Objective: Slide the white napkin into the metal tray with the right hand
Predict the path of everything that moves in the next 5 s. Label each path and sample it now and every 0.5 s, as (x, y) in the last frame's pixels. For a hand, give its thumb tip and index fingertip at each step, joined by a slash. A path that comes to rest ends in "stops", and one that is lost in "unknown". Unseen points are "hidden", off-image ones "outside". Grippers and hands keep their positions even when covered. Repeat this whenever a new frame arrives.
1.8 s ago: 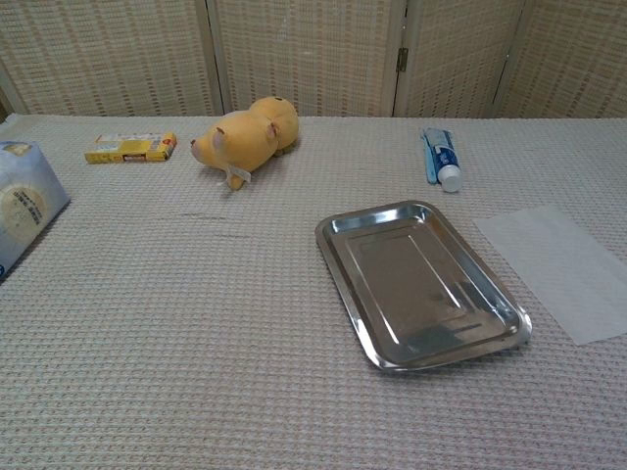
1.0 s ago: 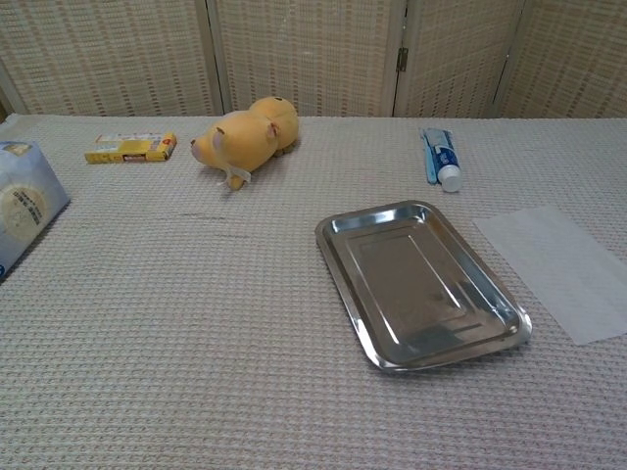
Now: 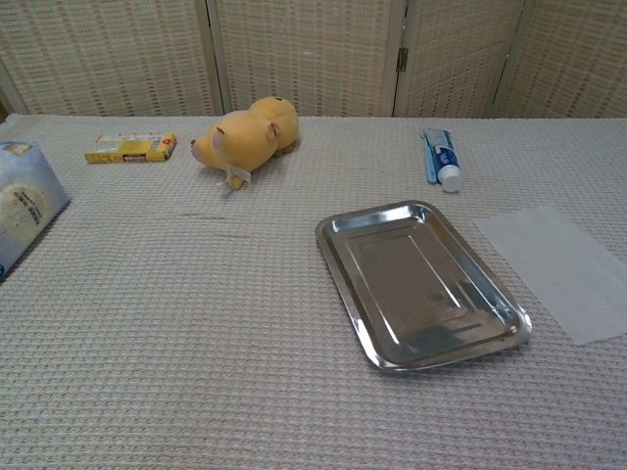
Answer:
white napkin: (565, 268) (565, 268) (565, 268) (564, 269) (562, 269) (560, 269) (560, 269) (559, 268) (552, 265) (545, 267) (543, 281)
robot hand: outside outside outside (625, 299)/(607, 241) (625, 305)/(585, 246) (625, 303)/(589, 243) (625, 295)/(604, 234) (625, 293)/(572, 230) (620, 284)/(558, 240) (613, 277)/(561, 255) (615, 273)/(601, 264)

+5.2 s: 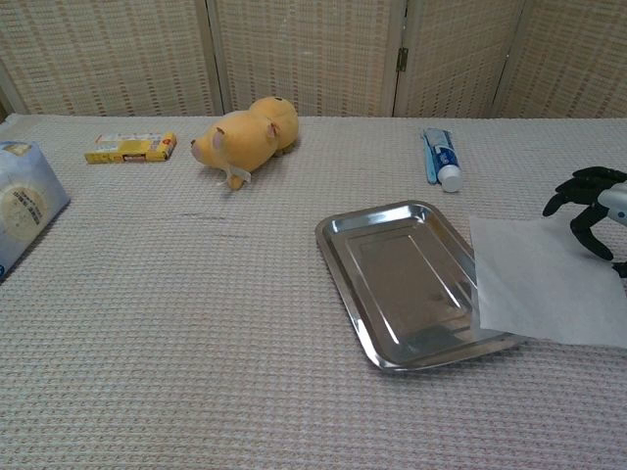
white napkin: (540, 278) (536, 275) (531, 279) (530, 274) (524, 238) (470, 243) (419, 258) (405, 265) (409, 268) (412, 270) (418, 275)
robot hand: (612, 266)/(610, 258) (610, 259)/(614, 252) (602, 267)/(593, 259) (601, 260)/(591, 253) (588, 216)/(588, 210) (517, 210)/(515, 203) (466, 223)/(462, 216) (452, 245)/(449, 239) (459, 244)/(457, 239) (464, 244)/(461, 239) (470, 246)/(400, 200)

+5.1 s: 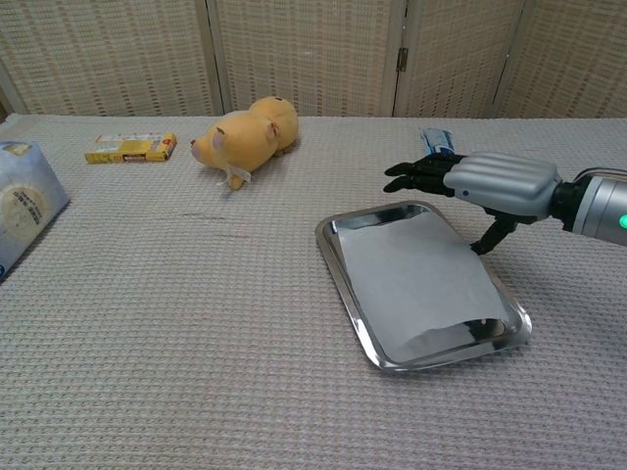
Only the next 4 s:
white napkin: (419, 276) (427, 275) (426, 280) (443, 283) (422, 283) (425, 280) (418, 286) (412, 284) (412, 284)
robot hand: (471, 247)/(384, 190) (473, 234)/(388, 178) (471, 247)/(380, 197) (492, 251)/(402, 208) (466, 249)/(377, 207) (469, 241)/(376, 206) (469, 240)/(370, 202) (492, 204)/(408, 145) (548, 191)/(478, 104)

